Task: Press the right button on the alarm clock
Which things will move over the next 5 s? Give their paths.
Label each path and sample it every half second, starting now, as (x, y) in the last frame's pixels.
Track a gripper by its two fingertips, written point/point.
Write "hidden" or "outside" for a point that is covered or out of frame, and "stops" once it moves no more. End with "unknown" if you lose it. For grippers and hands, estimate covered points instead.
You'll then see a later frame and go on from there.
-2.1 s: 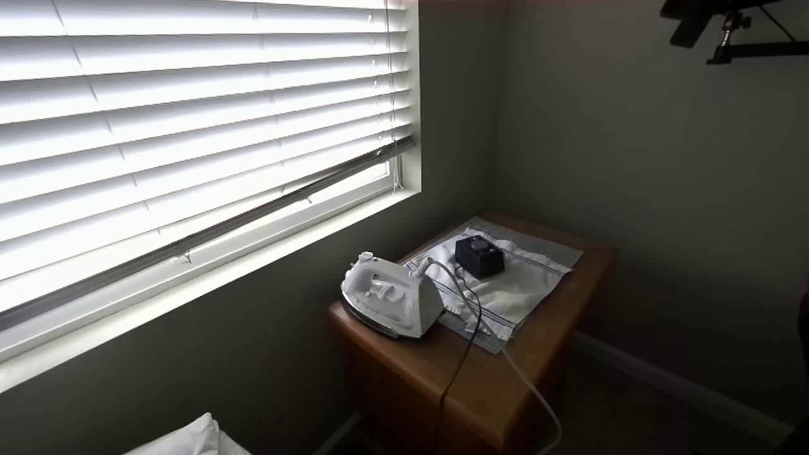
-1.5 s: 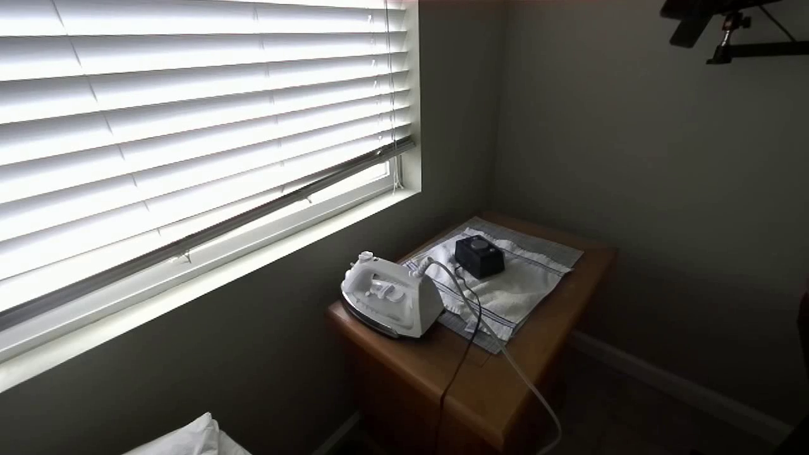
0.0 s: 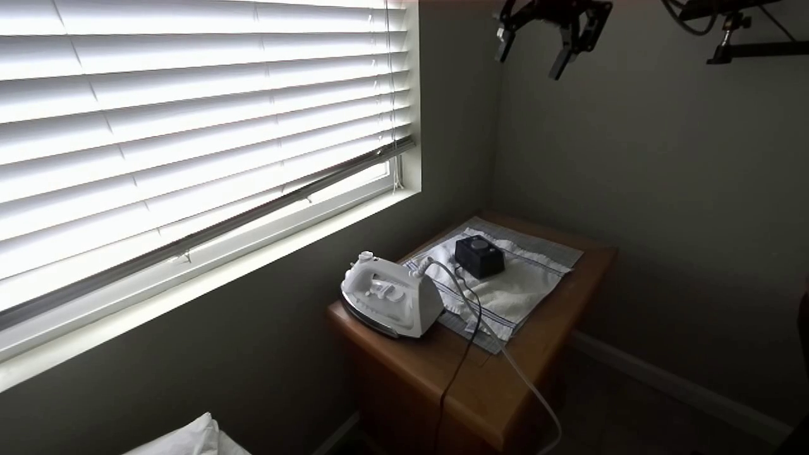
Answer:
gripper: (552, 78)/(502, 62) (524, 119)/(488, 114) (511, 149)/(500, 149) (500, 159)/(500, 159) (504, 166)/(503, 166) (501, 195)/(500, 195) (493, 216)/(493, 216) (482, 227)/(482, 227) (482, 229)/(481, 229) stops

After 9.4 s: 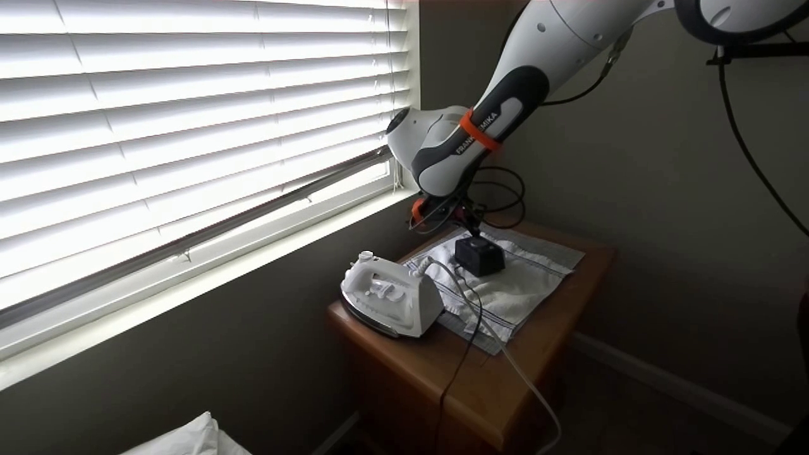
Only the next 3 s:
gripper: (478, 235)/(478, 235) (487, 234)/(486, 234) (477, 228)/(476, 228) (503, 212)/(488, 213) (577, 193)/(544, 203) (636, 156)/(613, 176) (653, 144)/(638, 167)

